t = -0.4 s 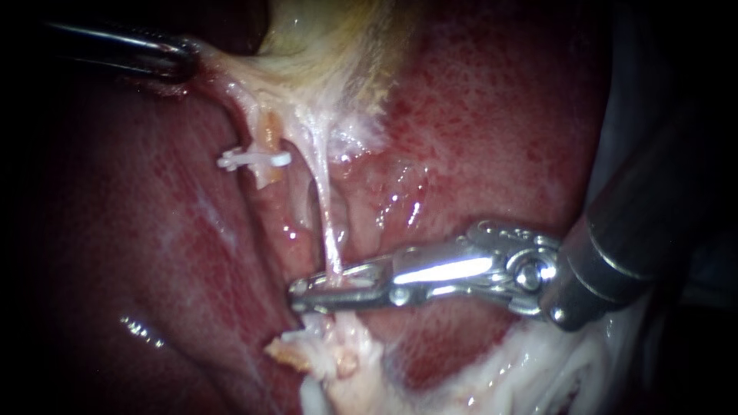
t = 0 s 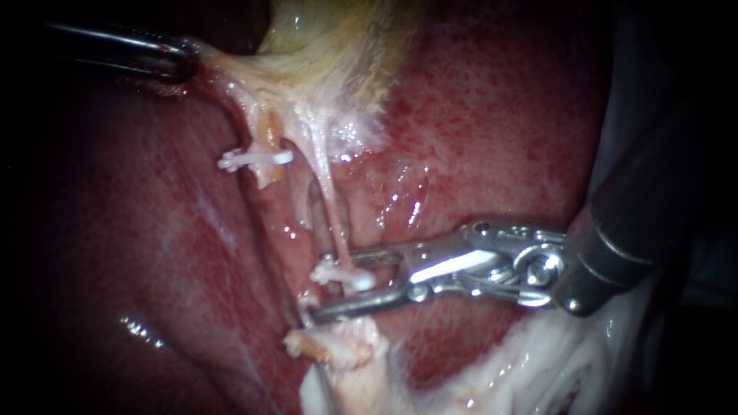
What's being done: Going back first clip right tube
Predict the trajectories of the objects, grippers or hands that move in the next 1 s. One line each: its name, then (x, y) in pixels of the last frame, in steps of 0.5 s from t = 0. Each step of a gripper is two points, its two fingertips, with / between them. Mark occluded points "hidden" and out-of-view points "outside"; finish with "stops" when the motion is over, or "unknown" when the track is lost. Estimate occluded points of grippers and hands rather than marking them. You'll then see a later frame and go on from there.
right gripper: (319, 258)/(310, 316) (395, 229)/(394, 299) (460, 191)/(462, 269)

